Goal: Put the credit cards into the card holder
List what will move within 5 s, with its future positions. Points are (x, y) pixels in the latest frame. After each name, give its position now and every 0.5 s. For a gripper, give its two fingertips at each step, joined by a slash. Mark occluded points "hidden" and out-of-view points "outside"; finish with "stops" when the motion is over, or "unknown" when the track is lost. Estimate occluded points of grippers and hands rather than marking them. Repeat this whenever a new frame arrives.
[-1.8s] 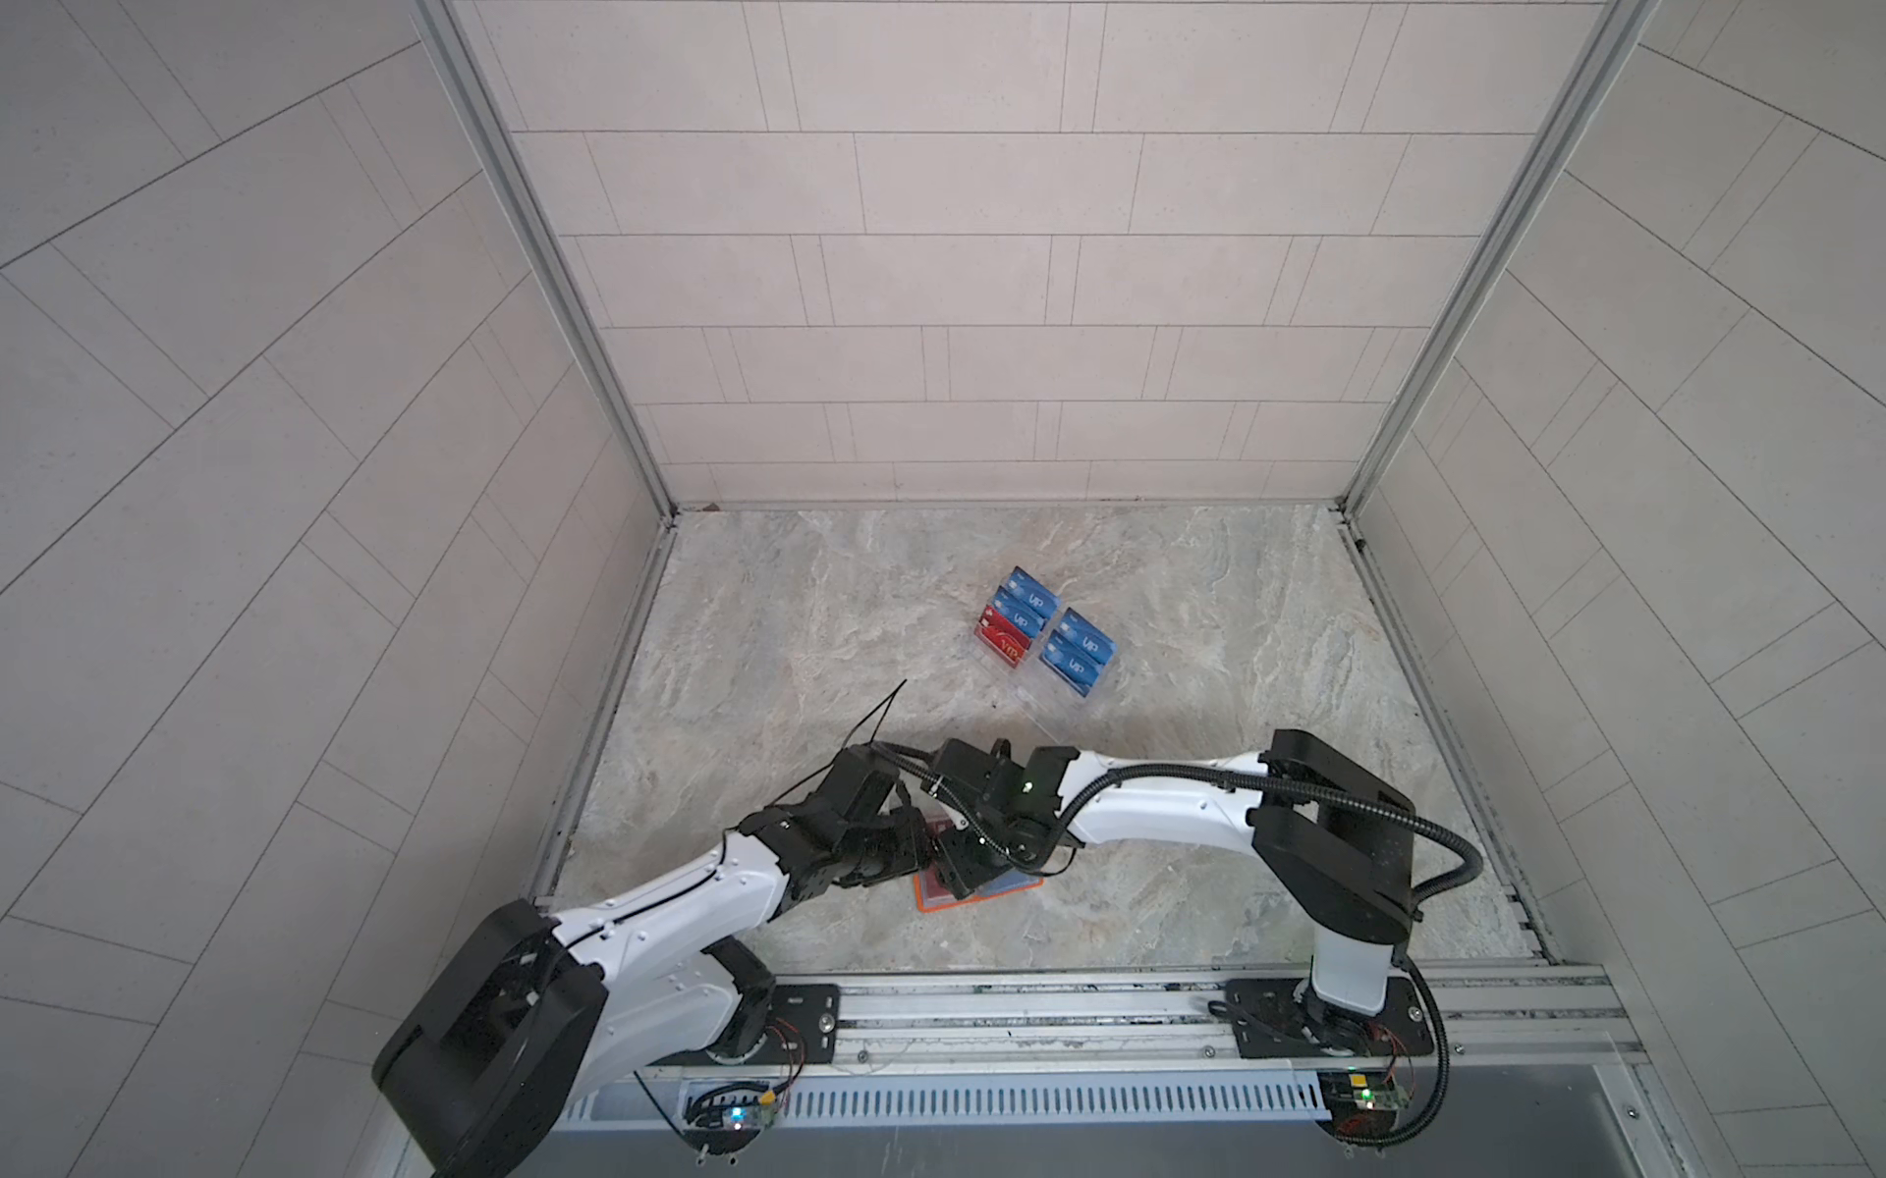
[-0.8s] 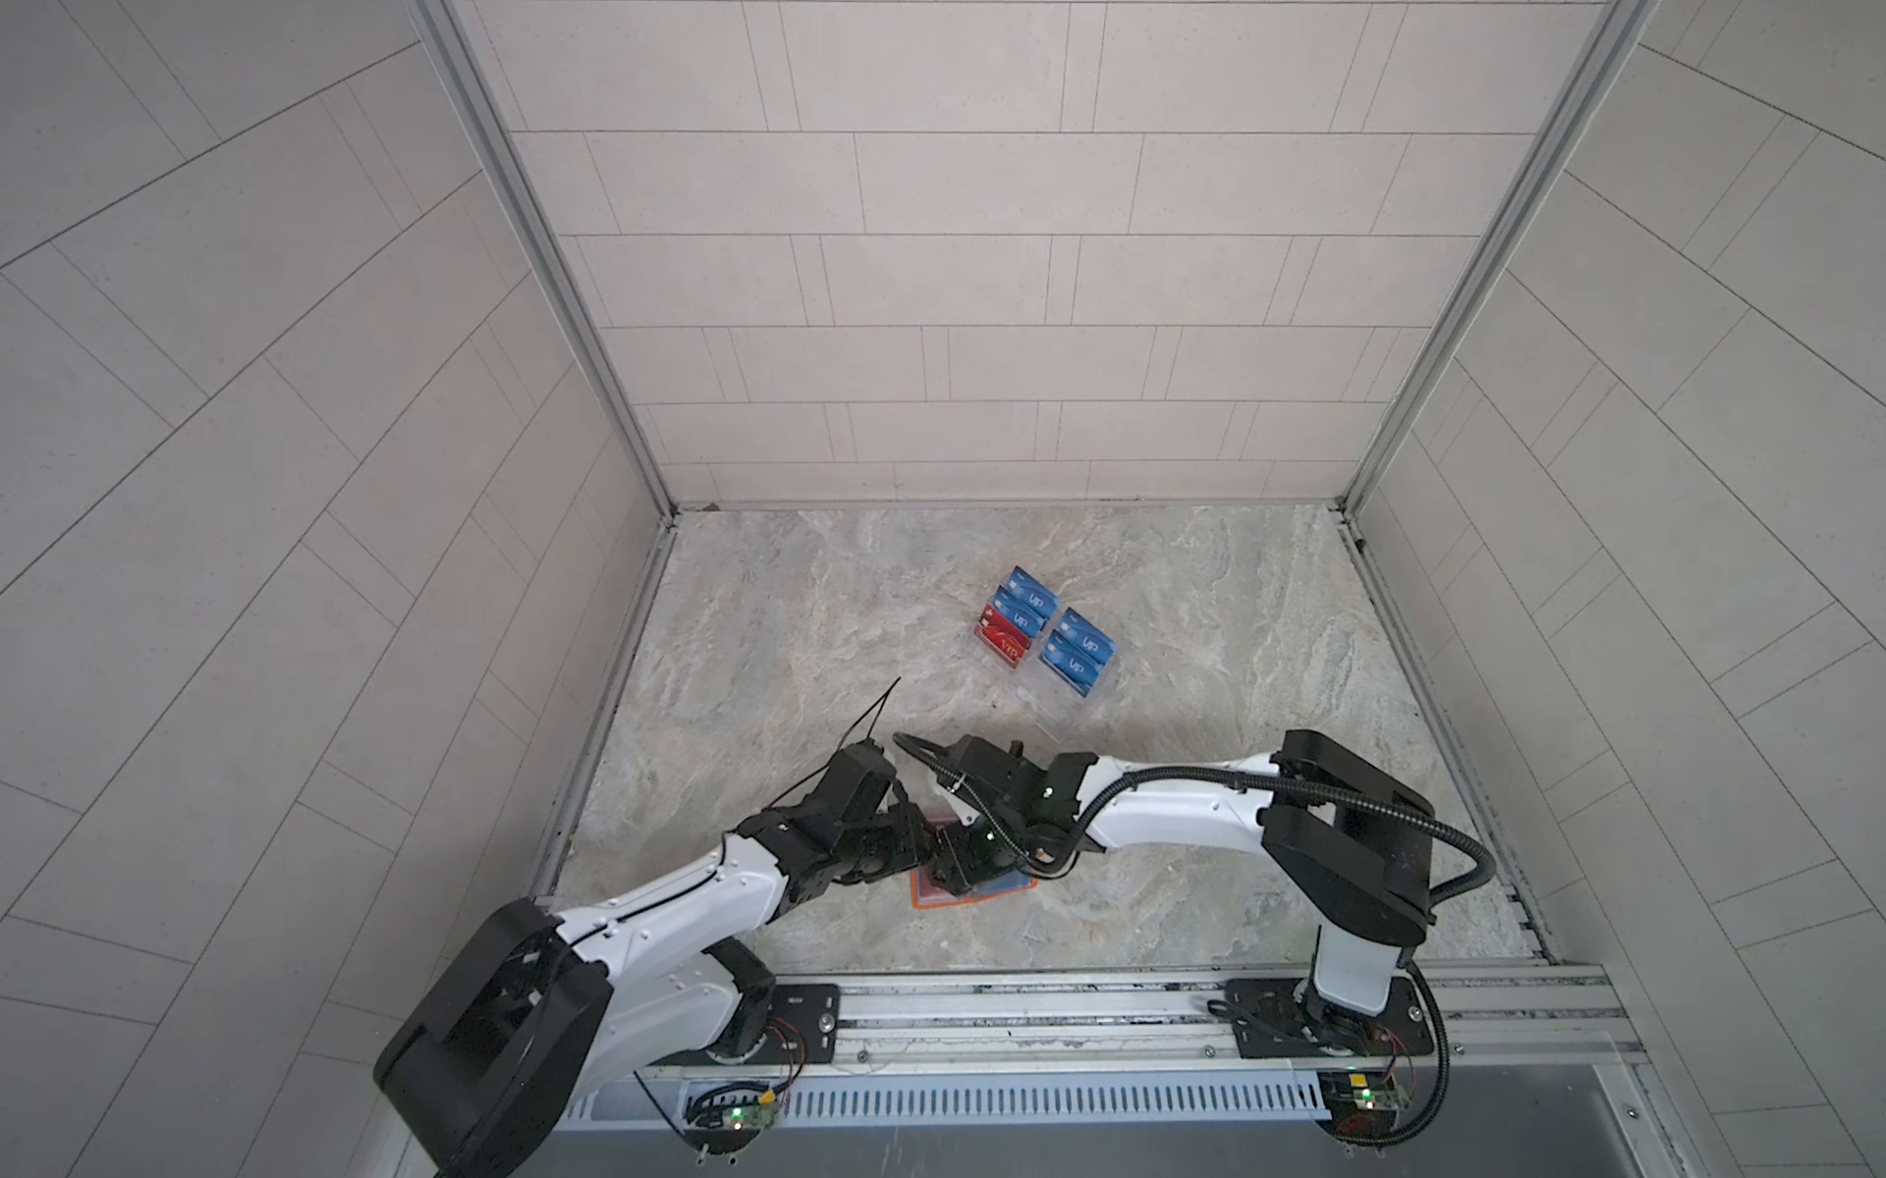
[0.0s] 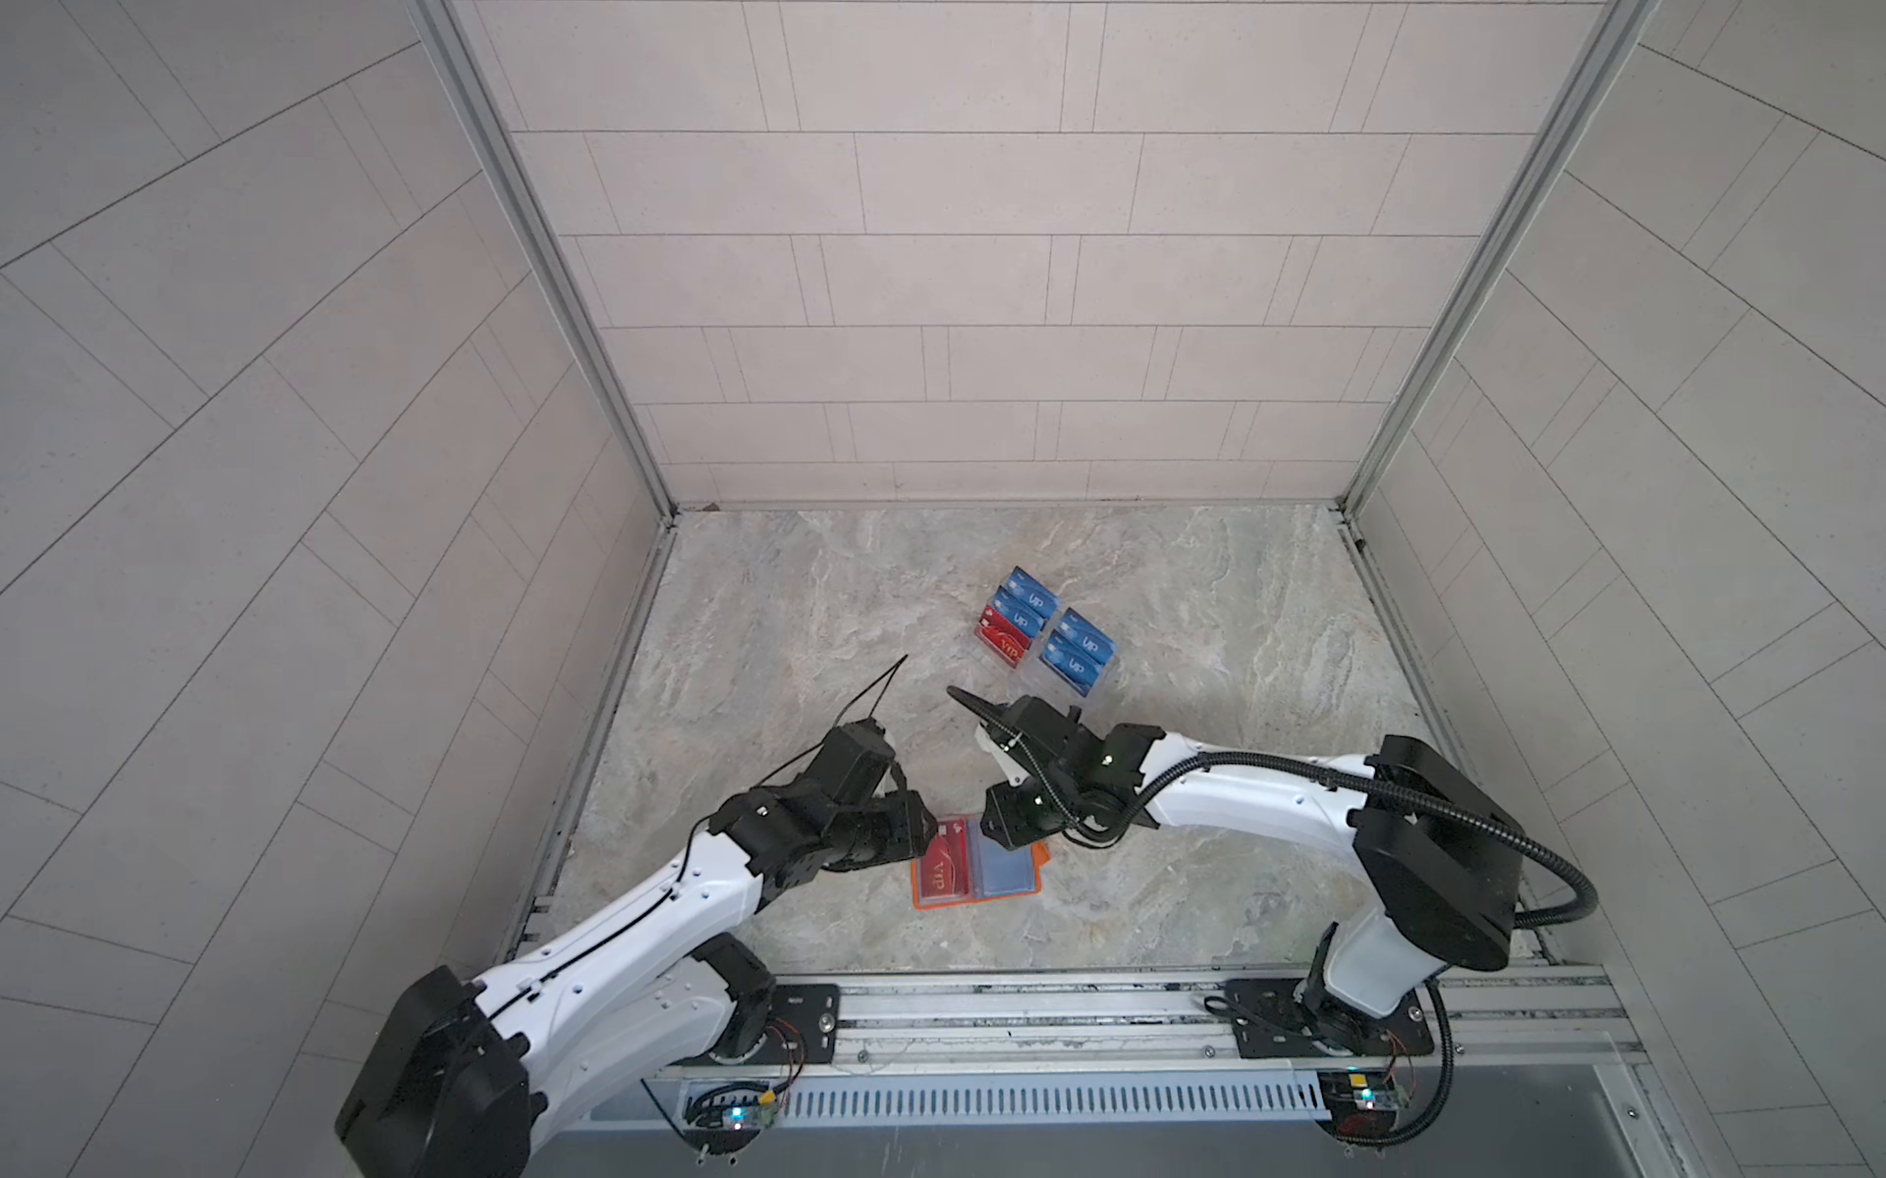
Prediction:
left gripper: (937, 825)/(928, 848) (980, 832)/(967, 854) (1006, 833)/(988, 854) (1003, 836)/(988, 854) (1006, 834)/(987, 854) (1008, 833)/(987, 854) (1003, 839)/(989, 854) (994, 842)/(987, 852) (992, 844)/(986, 852) (996, 842)/(985, 855) (991, 830)/(970, 854)
right gripper: (984, 822)/(1002, 845) (1006, 833)/(1023, 854) (1023, 845)/(1037, 863) (1023, 845)/(1037, 863) (1023, 845)/(1037, 863) (1023, 845)/(1037, 863) (1023, 845)/(1037, 863) (1024, 836)/(1039, 856) (1020, 837)/(1035, 858) (1012, 846)/(1026, 867) (1002, 850)/(1016, 869)

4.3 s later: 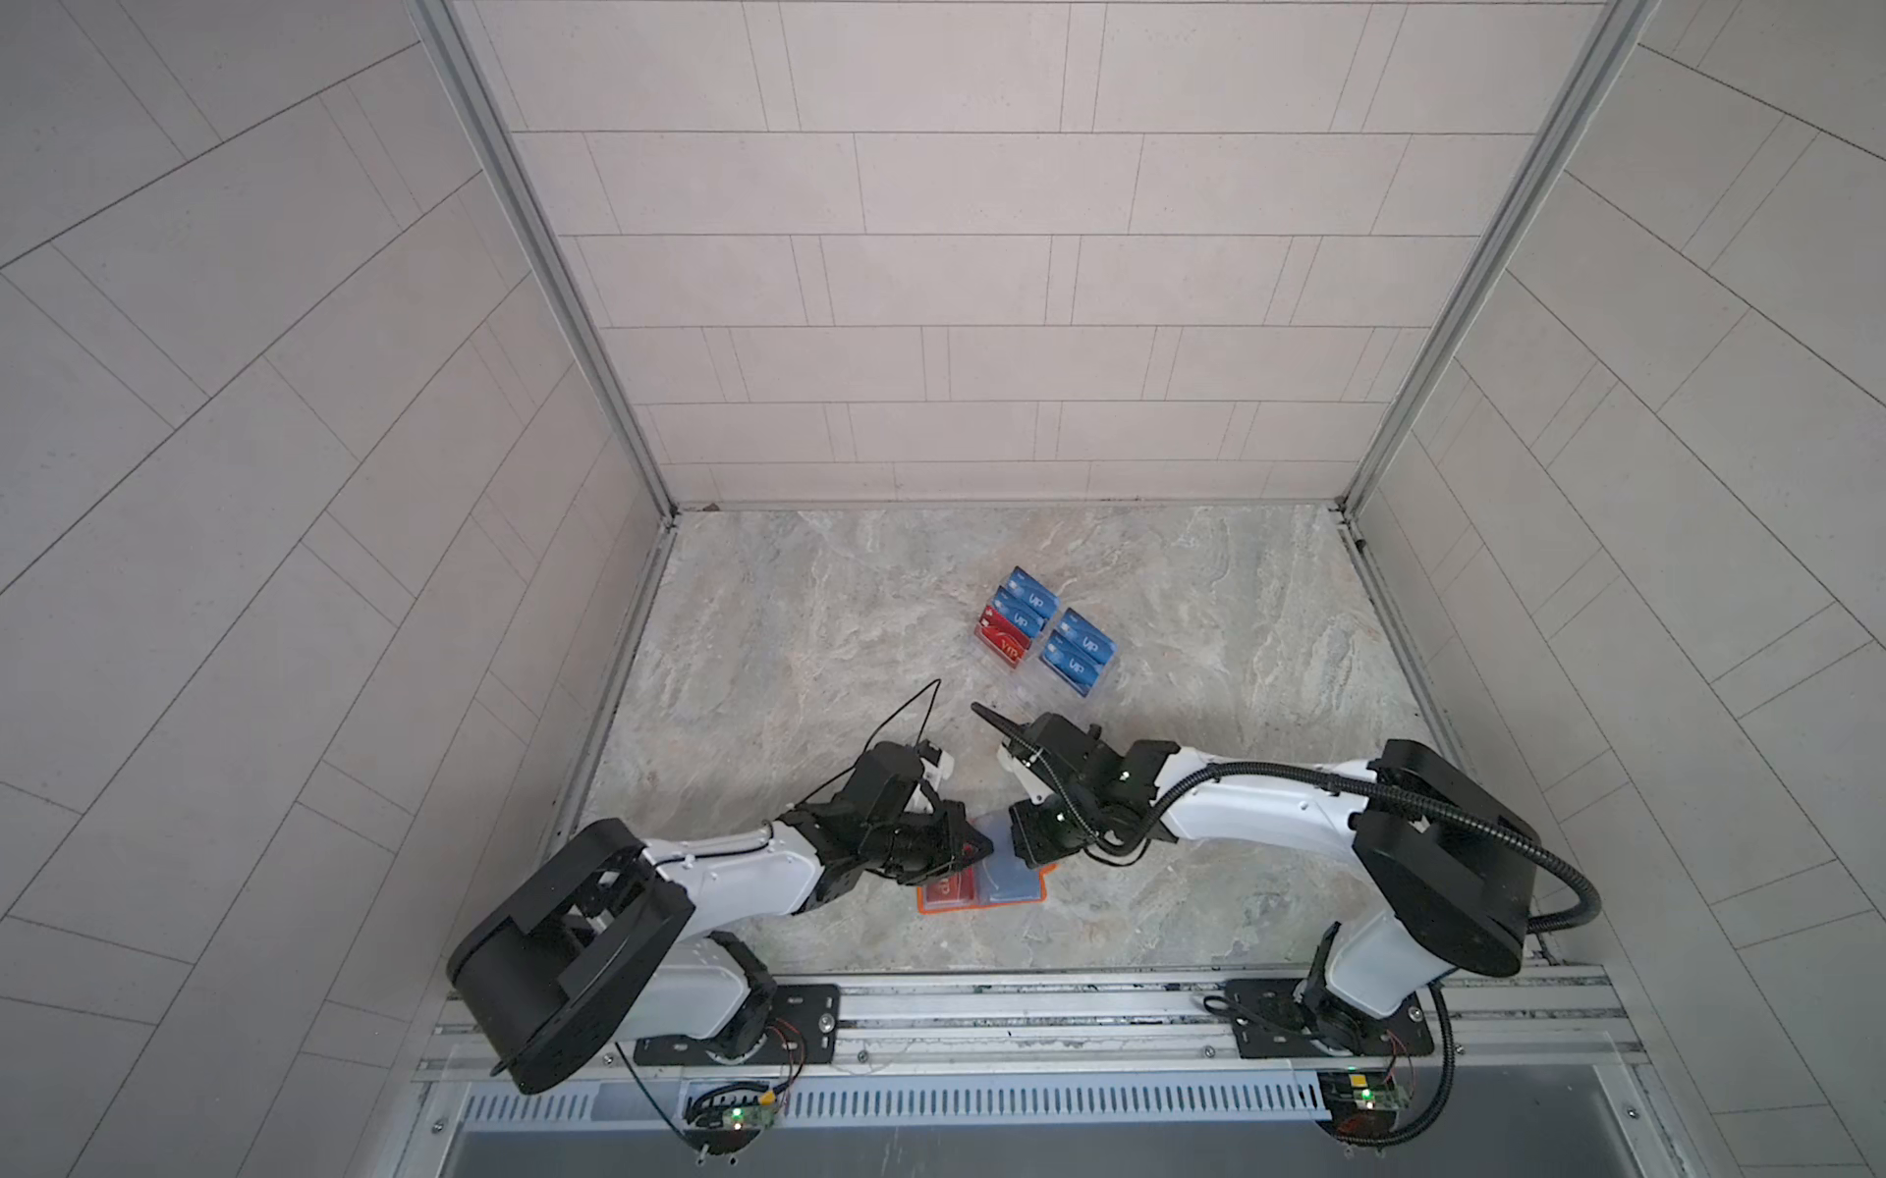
left gripper: (993, 845)/(987, 854) (1001, 835)/(982, 857) (955, 819)/(934, 845) (945, 847)/(933, 864) (956, 855)/(947, 870) (962, 842)/(952, 857) (947, 817)/(935, 838) (938, 829)/(929, 847) stops
right gripper: (1014, 845)/(1028, 866) (1009, 848)/(1021, 868) (984, 854)/(1005, 872) (970, 855)/(985, 873) (977, 829)/(995, 850) (984, 729)/(1004, 750) (979, 631)/(997, 652) stops

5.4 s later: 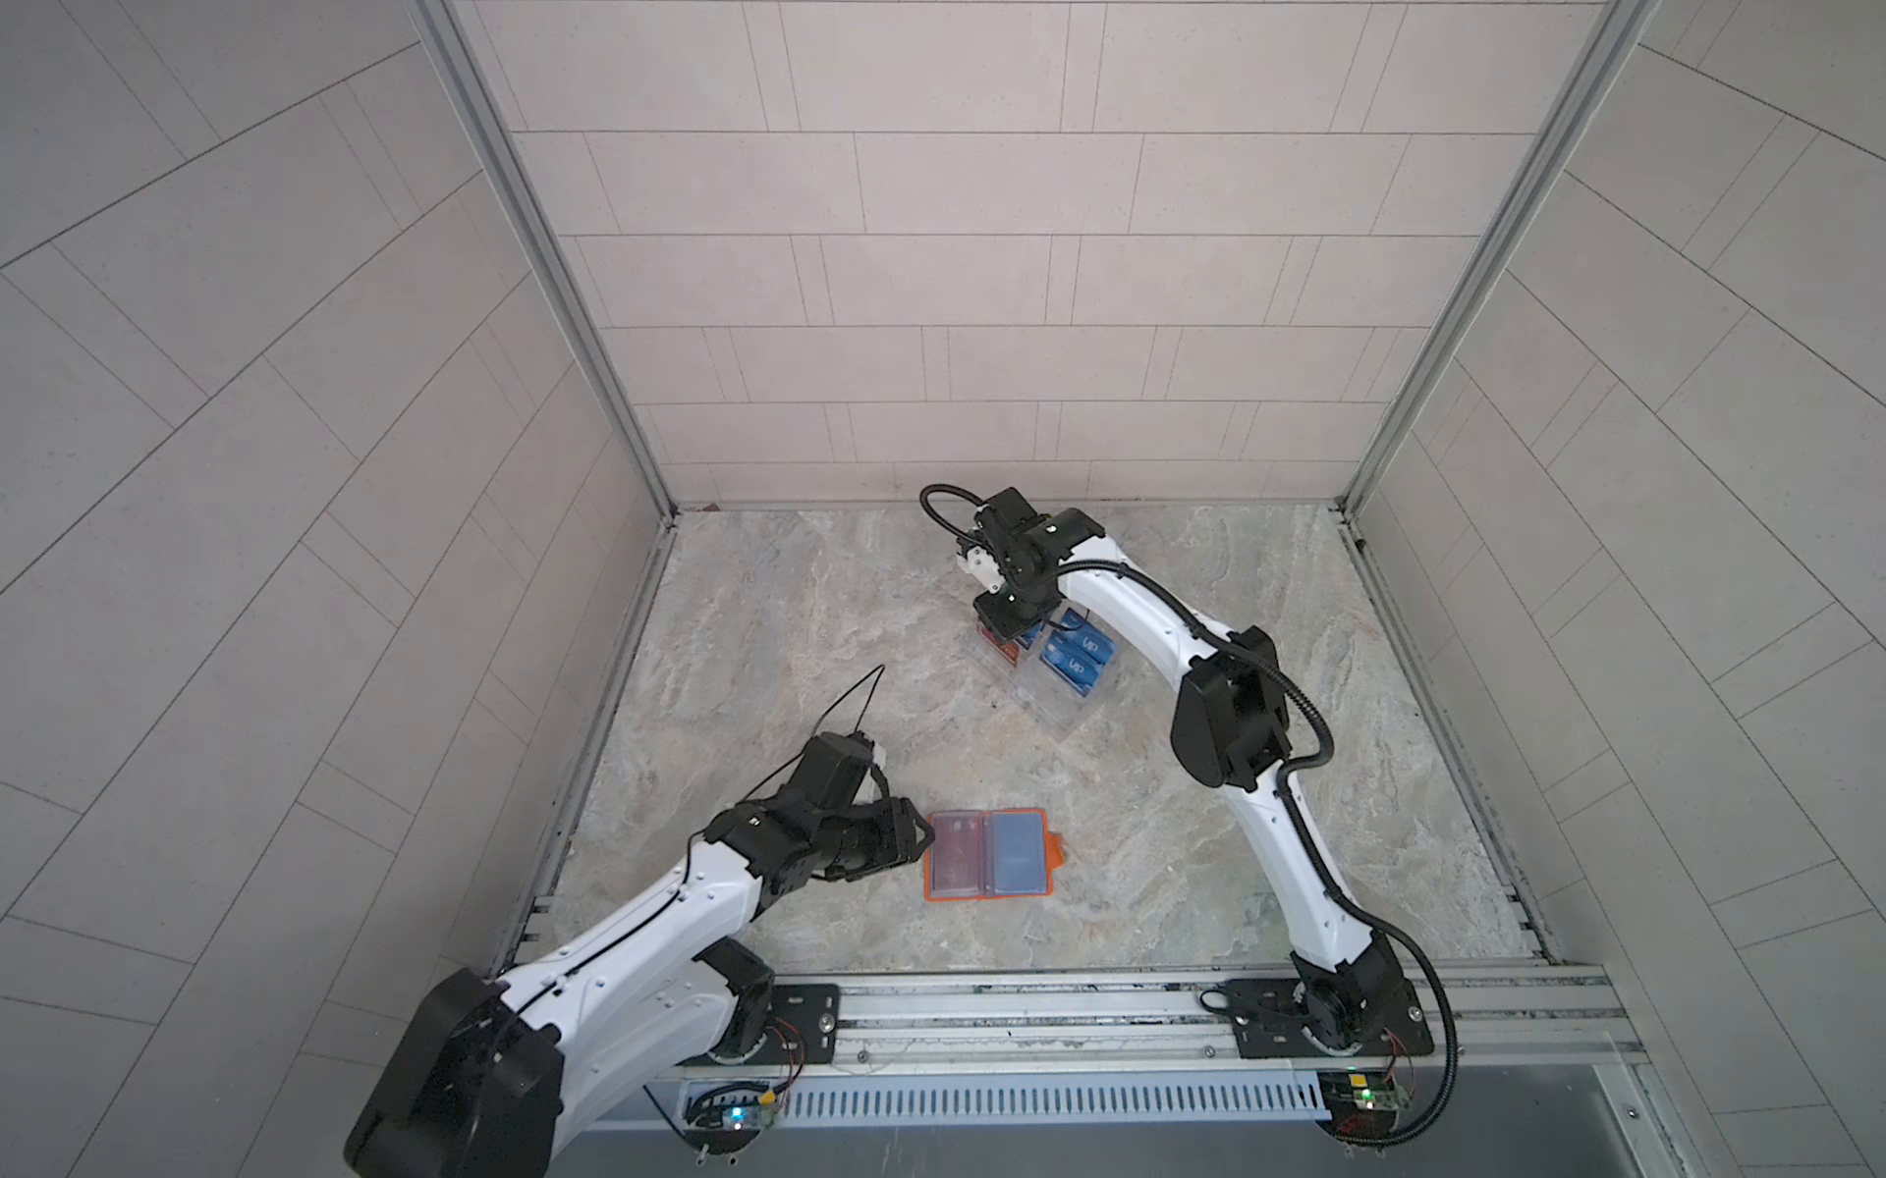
red credit card: (1002, 633) (1000, 621) (994, 631) (997, 742) (1001, 799) (1005, 857) (1003, 855) (999, 853) (991, 846) stops
right gripper: (984, 618)/(999, 633) (986, 604)/(1001, 621) (991, 612)/(1007, 630) (1003, 727)/(1015, 738) (1008, 783)/(1020, 793) (1014, 839)/(1025, 848) (1012, 839)/(1024, 848) (1006, 838)/(1018, 847) (999, 833)/(1011, 842) stops

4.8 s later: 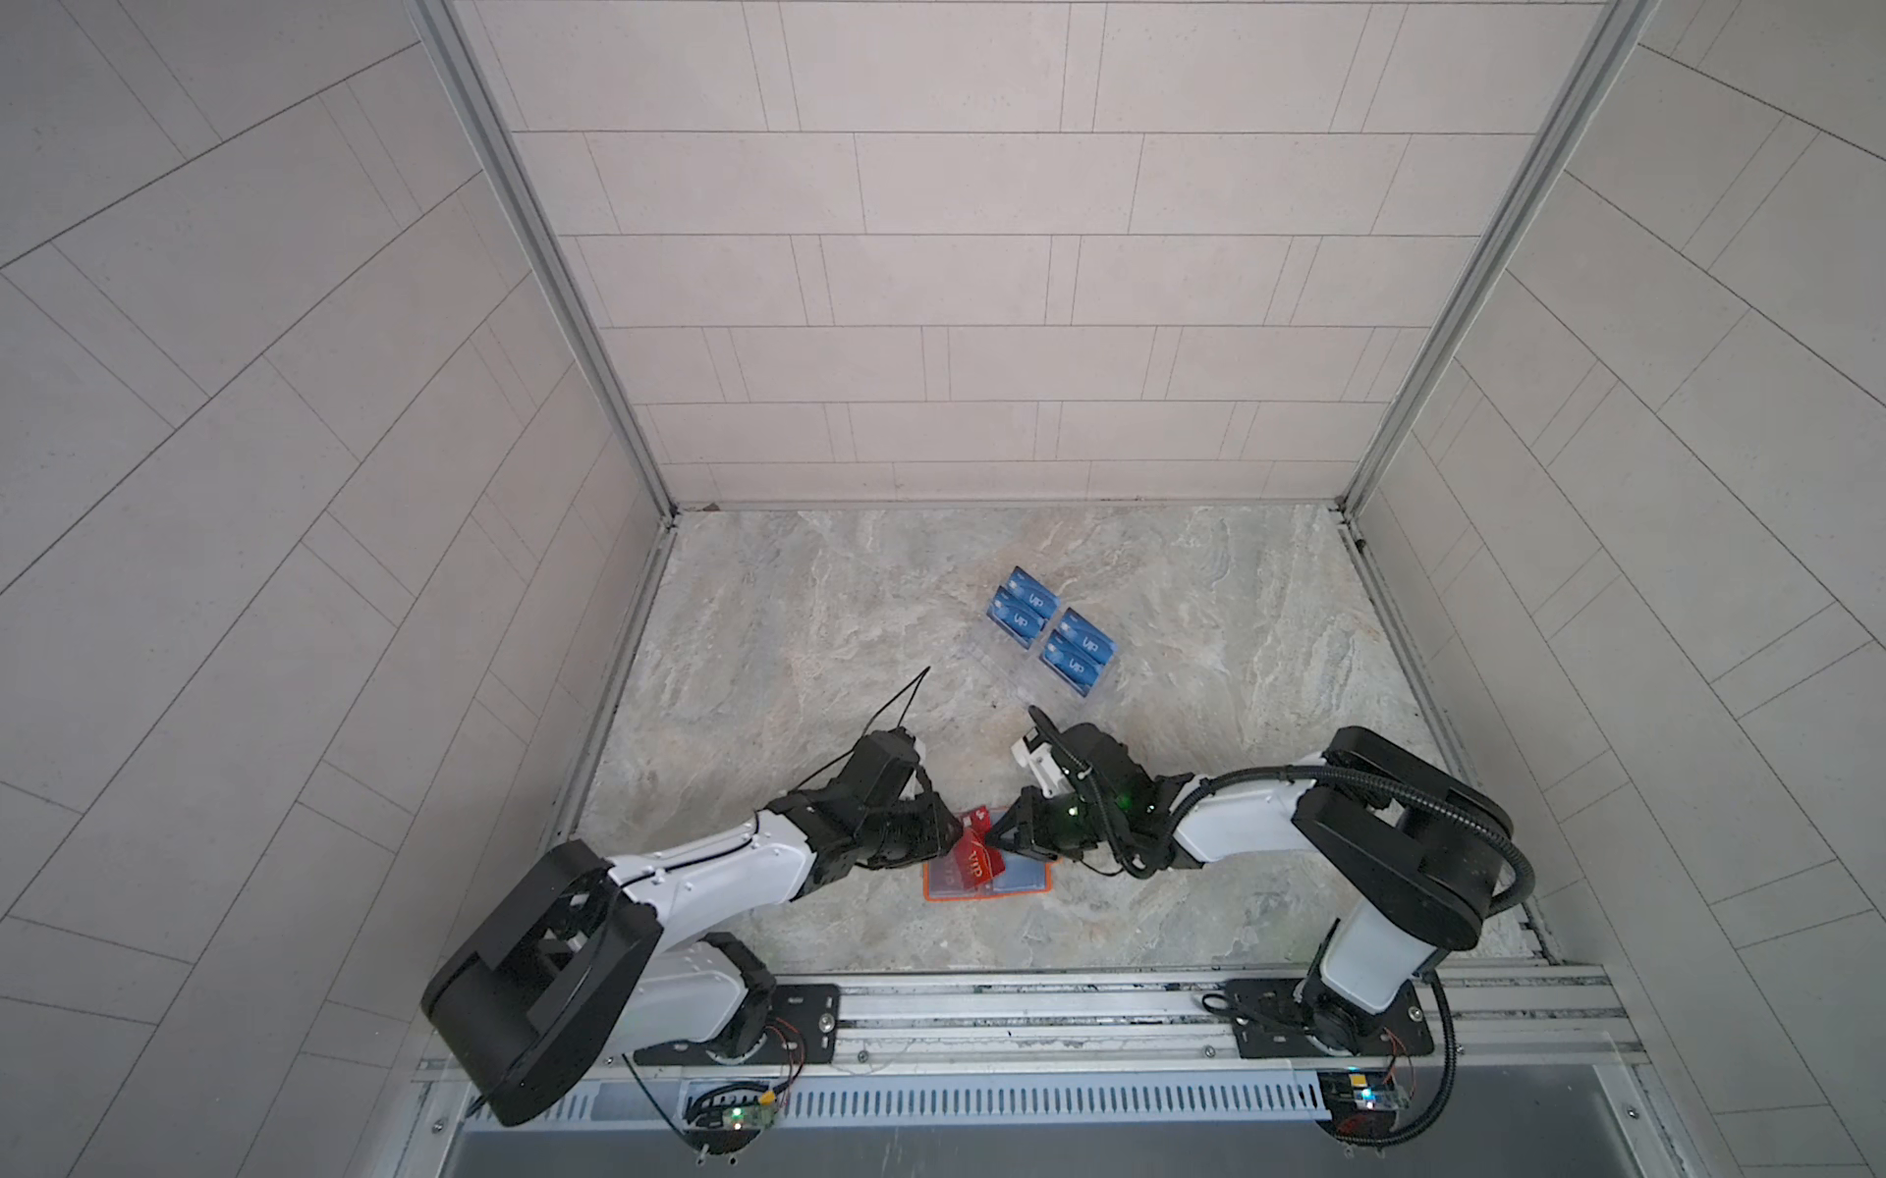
left gripper: (961, 828)/(952, 845) (950, 828)/(941, 847) (944, 830)/(935, 850) (945, 836)/(936, 854) (946, 839)/(937, 857) (947, 839)/(938, 857) (947, 836)/(938, 854) (959, 826)/(949, 848) (1001, 832)/(987, 853) (1019, 839)/(1003, 856) (1016, 839)/(999, 855)
right gripper: (987, 836)/(999, 848) (991, 842)/(1001, 854) (987, 847)/(997, 859) (972, 851)/(983, 863) (960, 856)/(973, 871) (960, 862)/(975, 881) (975, 861)/(993, 882) (1012, 836)/(1030, 859) (1038, 837)/(1056, 859) (1037, 861)/(1052, 882) (1039, 861)/(1052, 881)

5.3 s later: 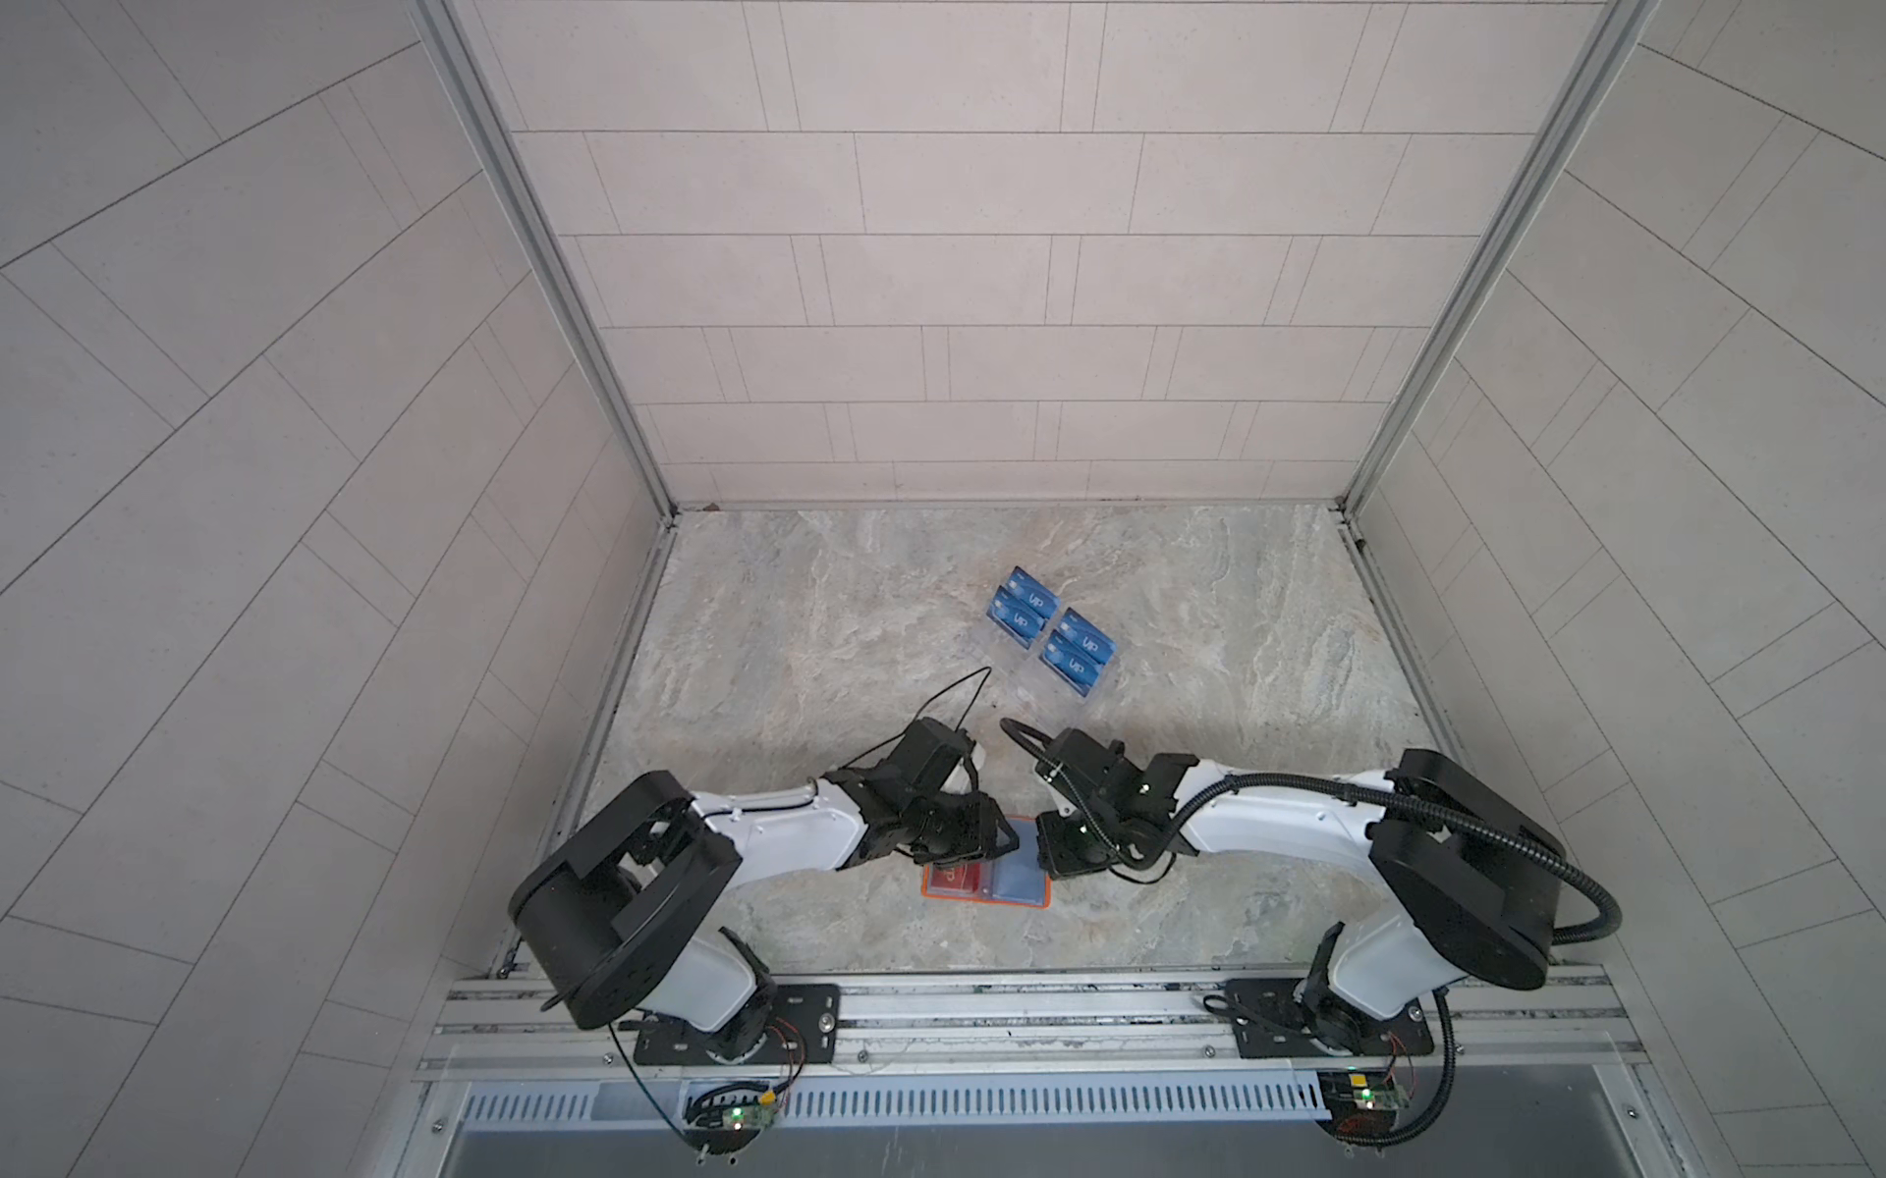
left gripper: (1020, 839)/(999, 857) (1023, 839)/(999, 857) (1019, 840)/(1000, 856) (1013, 842)/(1002, 854) (1011, 843)/(1003, 855) (1013, 845)/(1004, 857) (1021, 843)/(998, 859) (1007, 829)/(979, 851) (952, 815)/(941, 841) (926, 836)/(917, 860) (912, 847)/(903, 873)
right gripper: (1037, 857)/(1052, 878) (1037, 857)/(1052, 878) (1043, 851)/(1056, 871) (1051, 841)/(1063, 861) (1046, 842)/(1059, 863) (1039, 842)/(1053, 863) (1035, 847)/(1050, 868) (1018, 848)/(1033, 865) (984, 847)/(997, 863) (956, 854)/(974, 866) (947, 857)/(965, 868)

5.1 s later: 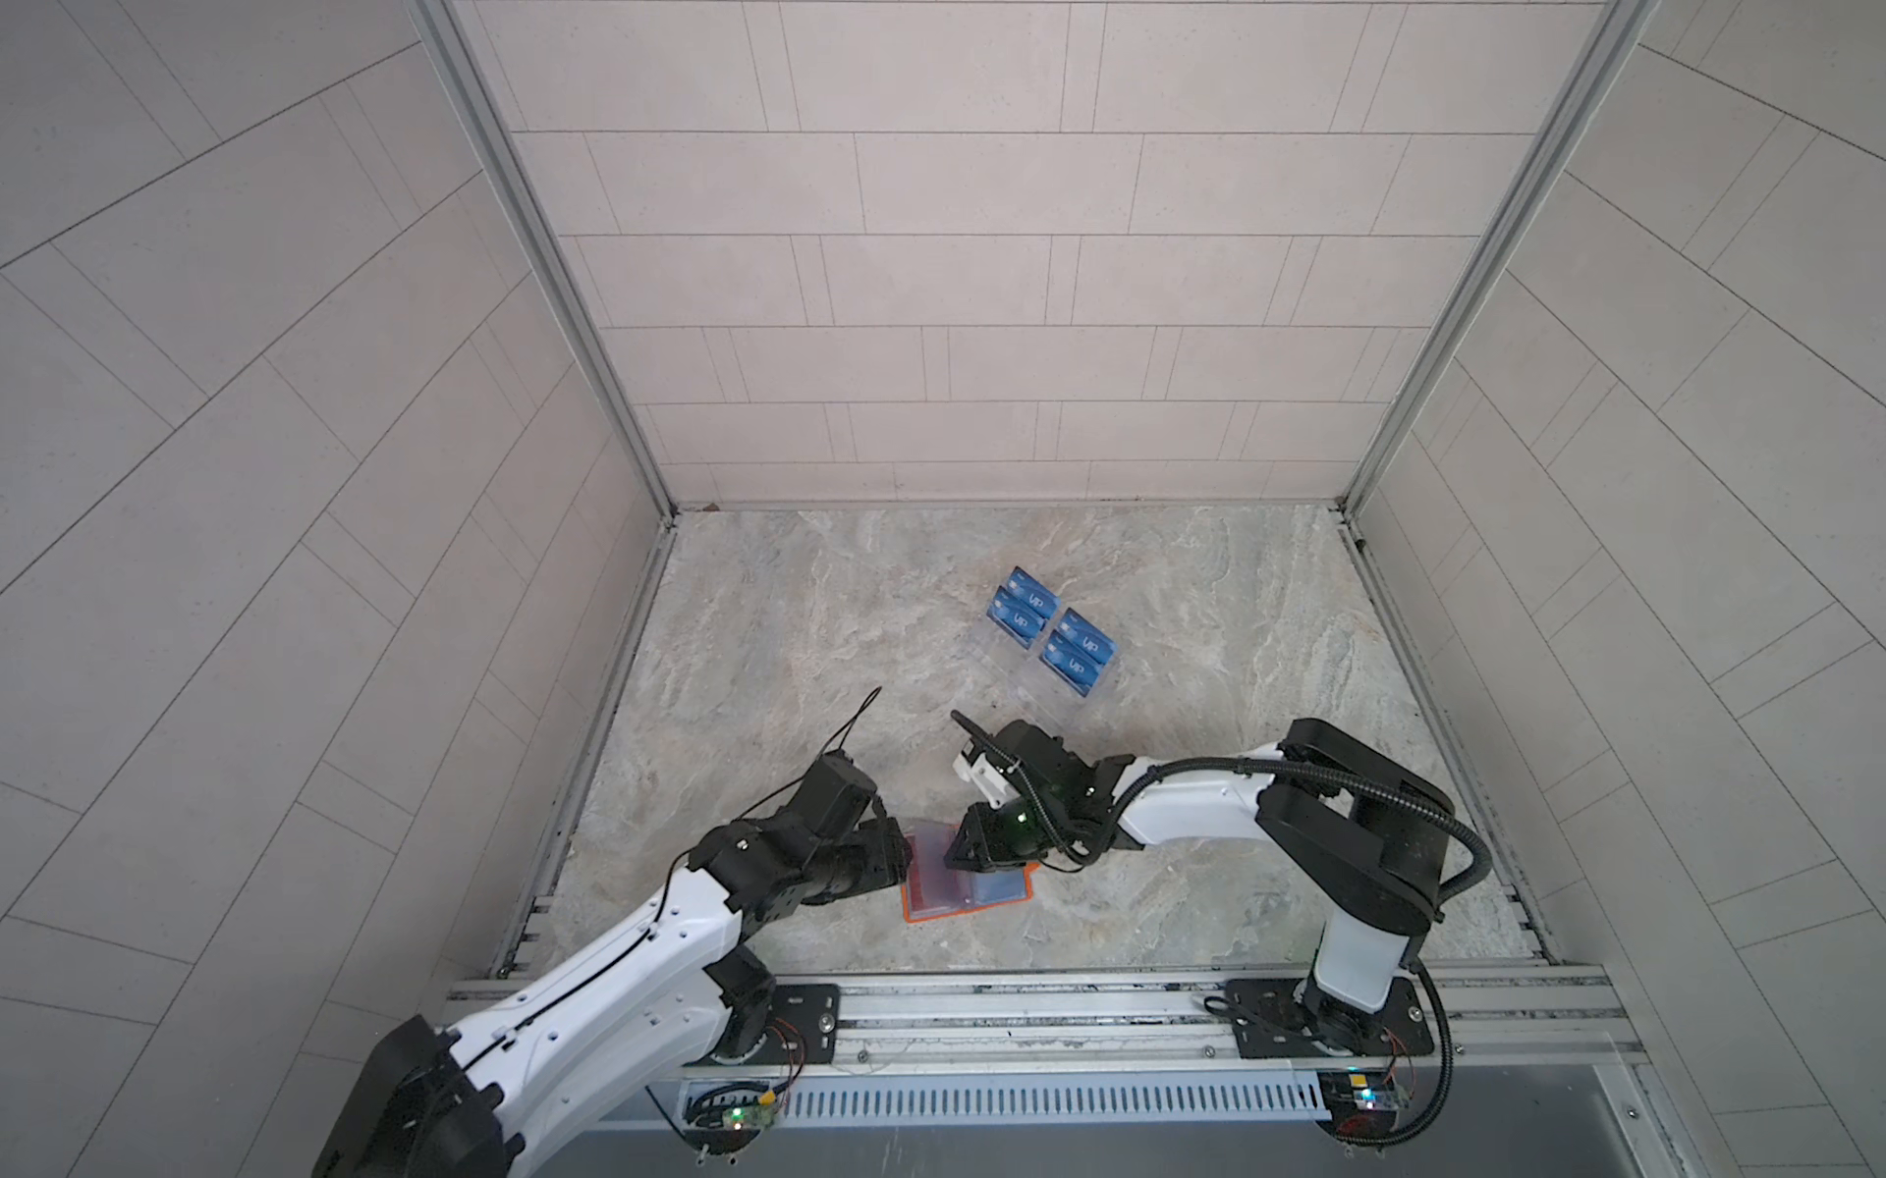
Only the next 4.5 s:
left gripper: (911, 848)/(902, 875) (916, 855)/(905, 878) (915, 866)/(905, 886) (917, 860)/(906, 880) (930, 849)/(917, 870) (942, 847)/(928, 866) stops
right gripper: (946, 857)/(964, 869) (941, 860)/(961, 875) (946, 860)/(967, 874) (944, 859)/(965, 873) (939, 857)/(959, 872) (969, 790)/(989, 806) (1023, 671)/(1041, 688) (1044, 638)/(1065, 656) stops

